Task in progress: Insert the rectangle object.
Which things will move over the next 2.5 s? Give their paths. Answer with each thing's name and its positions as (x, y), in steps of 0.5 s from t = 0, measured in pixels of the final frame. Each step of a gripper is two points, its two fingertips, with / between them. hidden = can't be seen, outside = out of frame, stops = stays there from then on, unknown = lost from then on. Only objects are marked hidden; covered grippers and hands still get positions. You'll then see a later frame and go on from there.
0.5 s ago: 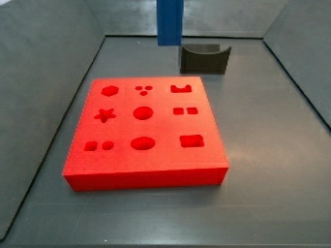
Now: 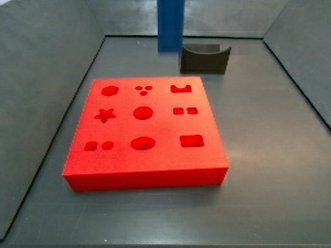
blue rectangular peg: (171, 9) (195, 37) (215, 54) (209, 87) (197, 97) (197, 98)
gripper: outside (212, 24)/(178, 26) (229, 56)/(196, 59) (218, 87)/(188, 90) (208, 93)/(179, 95) (210, 95)/(182, 98)

